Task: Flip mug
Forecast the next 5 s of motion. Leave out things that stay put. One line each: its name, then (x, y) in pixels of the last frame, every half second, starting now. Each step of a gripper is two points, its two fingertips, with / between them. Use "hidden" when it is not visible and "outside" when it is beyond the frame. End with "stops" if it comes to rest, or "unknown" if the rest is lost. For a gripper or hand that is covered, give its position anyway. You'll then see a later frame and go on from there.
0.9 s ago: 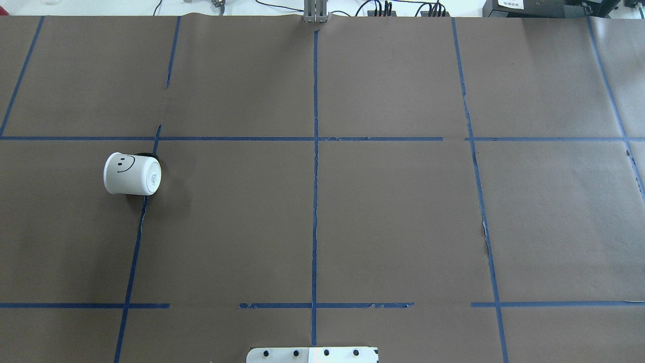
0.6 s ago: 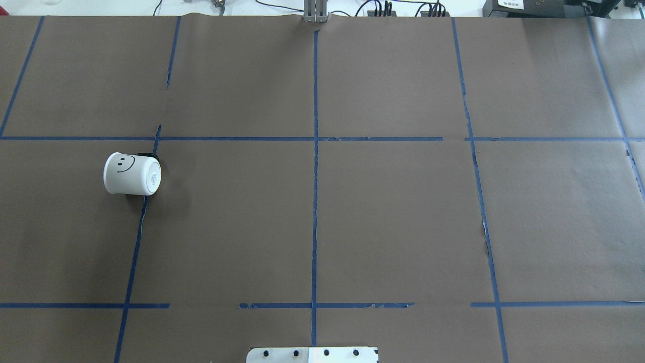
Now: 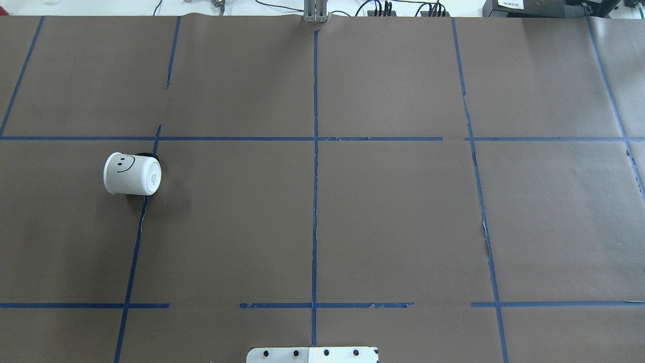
white smiley mug with black handle: (132, 173) (132, 173) (132, 173) (132, 173) (132, 173) (132, 173) (132, 174) (133, 174) (134, 175) (142, 172) (166, 158)
robot's left gripper: outside outside outside outside/(14, 156) (33, 168)/(49, 161) (90, 170)/(100, 160) (101, 169)/(111, 159) (115, 166)/(123, 159) (128, 166)/(134, 161) (144, 166)/(145, 164) (170, 150)/(170, 149)

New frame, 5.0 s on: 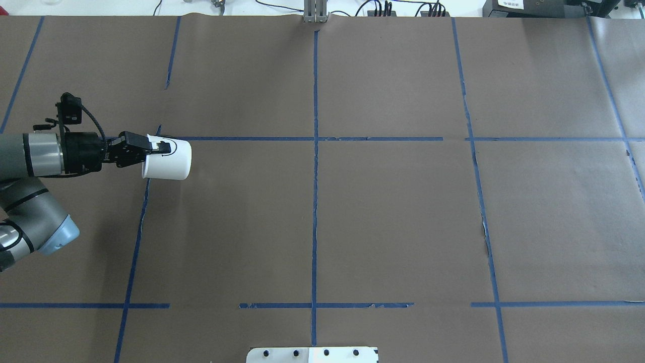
white smiley mug with black handle: (166, 158) (196, 142) (241, 155) (288, 173) (296, 184) stops
robot's left gripper: (170, 150)/(170, 149) (203, 129)/(204, 128) (259, 136)/(261, 134) (307, 158)/(309, 157) (311, 178)/(317, 174) (294, 168)/(328, 148) (204, 133)/(246, 122) (21, 92)/(70, 98) outside outside outside

